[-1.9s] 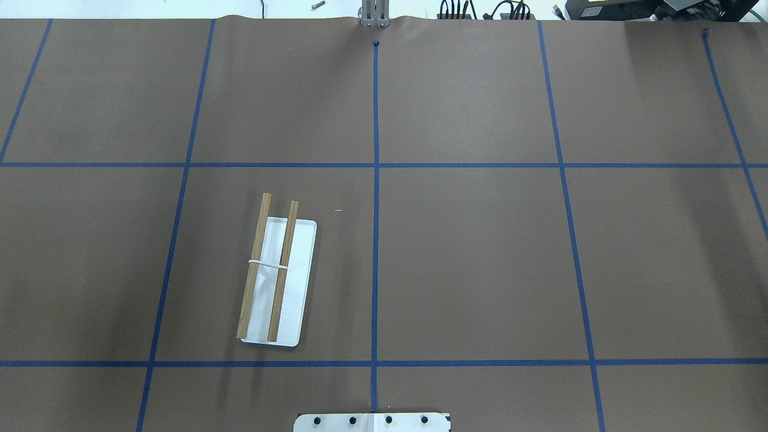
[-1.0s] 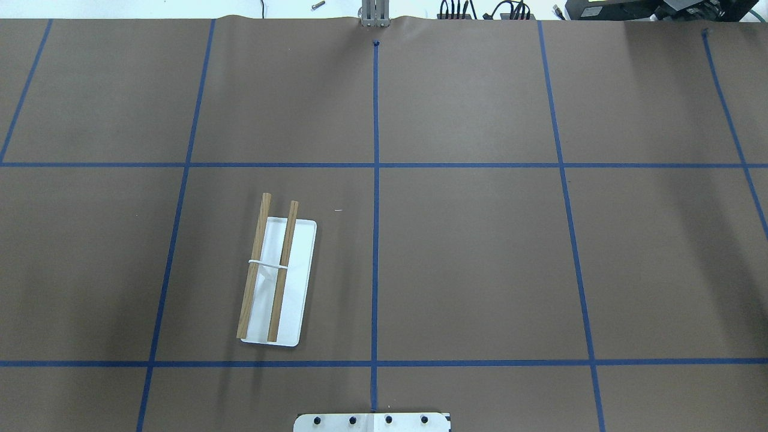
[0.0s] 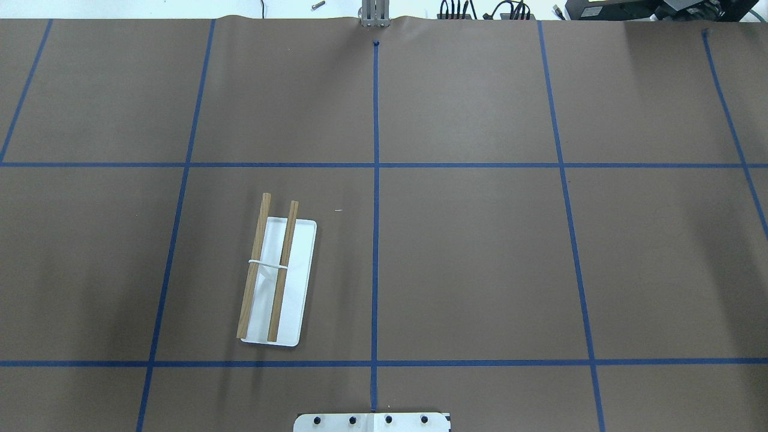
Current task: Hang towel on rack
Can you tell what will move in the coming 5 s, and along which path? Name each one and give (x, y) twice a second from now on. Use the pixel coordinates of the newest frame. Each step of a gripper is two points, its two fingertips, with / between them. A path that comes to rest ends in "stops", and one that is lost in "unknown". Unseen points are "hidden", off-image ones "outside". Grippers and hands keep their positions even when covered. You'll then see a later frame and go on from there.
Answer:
robot's right gripper: outside outside outside outside outside outside outside outside outside outside (668, 59)/(669, 59)

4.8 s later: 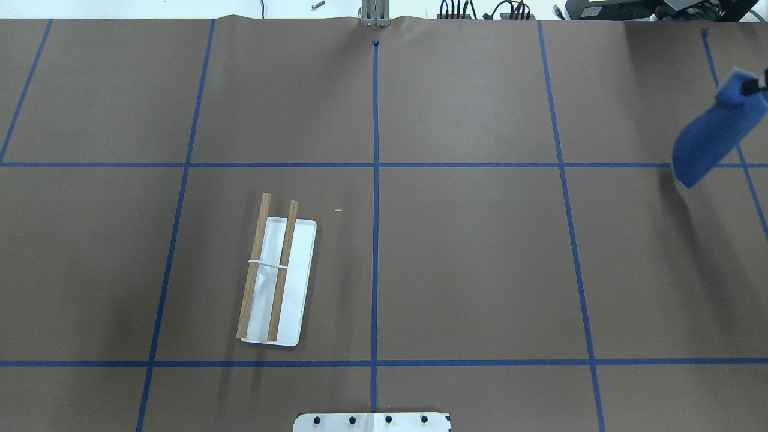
blue towel: (716, 130) (603, 128) (496, 127) (447, 139) (401, 152) (369, 166) (358, 172) stops
robot's left gripper: outside outside (30, 65)/(72, 63) (161, 100)/(202, 72) (240, 129)/(277, 89) (291, 158)/(326, 117) (307, 168)/(340, 129) (331, 173)/(346, 157) (336, 179)/(351, 163) (339, 178)/(350, 166) (344, 173)/(344, 172)
robot's right gripper: (729, 80)/(730, 80) (592, 65)/(593, 65) (495, 83)/(496, 83) (432, 108)/(433, 107) (388, 109)/(389, 108) (355, 121)/(356, 121) (342, 128)/(344, 127) stops

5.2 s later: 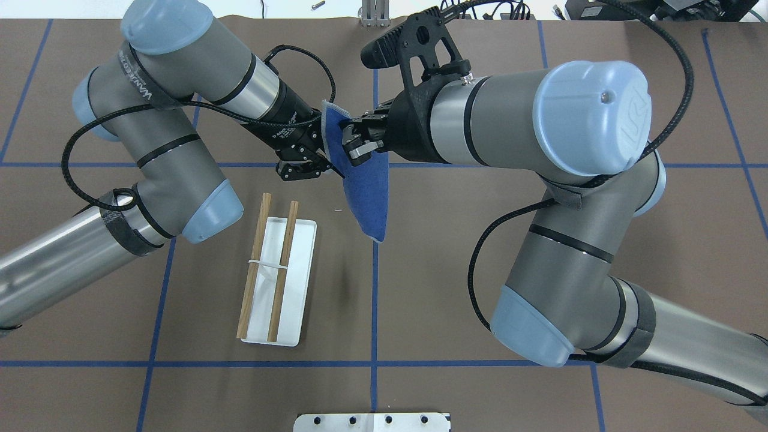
blue towel: (361, 174) (355, 176) (345, 170) (333, 167) (305, 181) (281, 202) (272, 226) (274, 235) (275, 242) stops
robot's left gripper: (343, 172)/(344, 172) (340, 168)/(341, 167) (334, 156)/(335, 155) (315, 142)/(315, 142) (285, 155)/(286, 154) (257, 174)/(257, 173) (258, 211)/(258, 210) (261, 222)/(262, 222) (236, 217)/(261, 189) (195, 176)/(232, 138) (127, 139)/(172, 117)
robot's right gripper: (344, 128)/(345, 127) (340, 133)/(355, 125) (342, 150)/(395, 131) (409, 133)/(462, 121) (501, 134)/(555, 127) (583, 120)/(633, 106) (630, 121)/(677, 102) (646, 120)/(692, 101) (650, 118)/(696, 99) (656, 118)/(702, 99) (712, 109)/(761, 94)

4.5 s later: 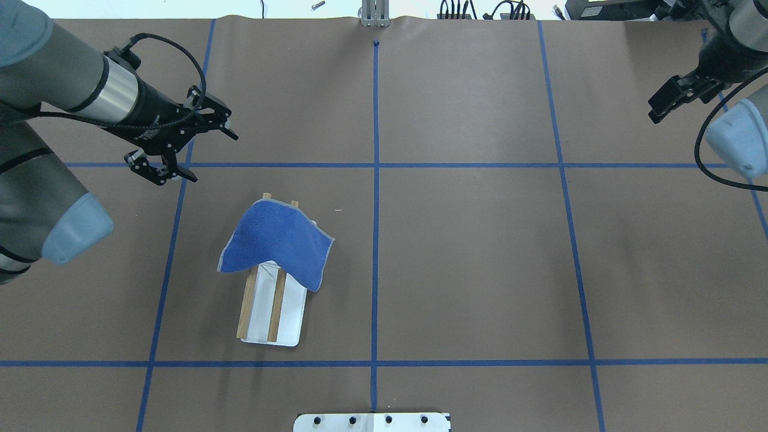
robot's left gripper: (195, 176)/(232, 138) (127, 139)/(172, 117) (2, 124)/(53, 129) outside outside outside stops
robot's right gripper: (656, 118)/(702, 99) (712, 109)/(761, 94) outside outside outside outside outside outside stops

